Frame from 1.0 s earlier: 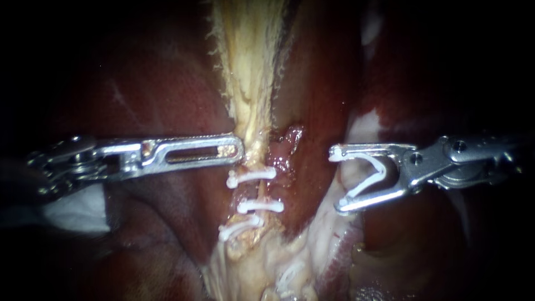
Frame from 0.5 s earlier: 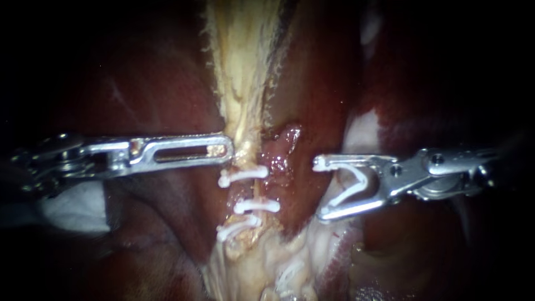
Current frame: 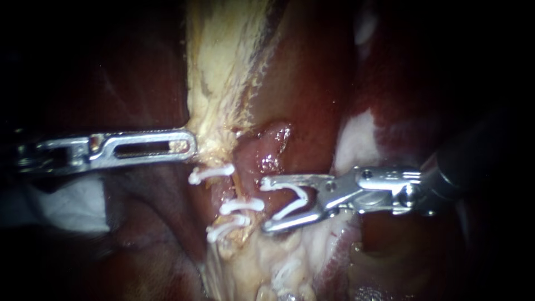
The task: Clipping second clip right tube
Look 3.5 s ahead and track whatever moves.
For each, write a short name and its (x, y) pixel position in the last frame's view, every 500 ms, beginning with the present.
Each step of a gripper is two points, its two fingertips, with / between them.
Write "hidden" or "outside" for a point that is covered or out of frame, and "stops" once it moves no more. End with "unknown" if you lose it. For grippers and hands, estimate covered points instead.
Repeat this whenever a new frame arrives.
white open surgical clip: (285, 203) (255, 196) (253, 202) (264, 198) (260, 195) (247, 206) (234, 217) (226, 224)
white closed surgical clip: (242, 206) (233, 204) (231, 208) (237, 211) (235, 213) (233, 216) (230, 220) (228, 222)
white closed surgical clip: (228, 227) (223, 231) (221, 233) (225, 232) (225, 232) (222, 235) (220, 237) (218, 238)
right gripper: (262, 182)/(263, 228) (233, 176)/(233, 219) (230, 180)/(231, 224) (241, 179)/(243, 221) (236, 177)/(238, 218) (223, 189)/(223, 228) (210, 202)/(209, 239) (202, 209)/(201, 246)

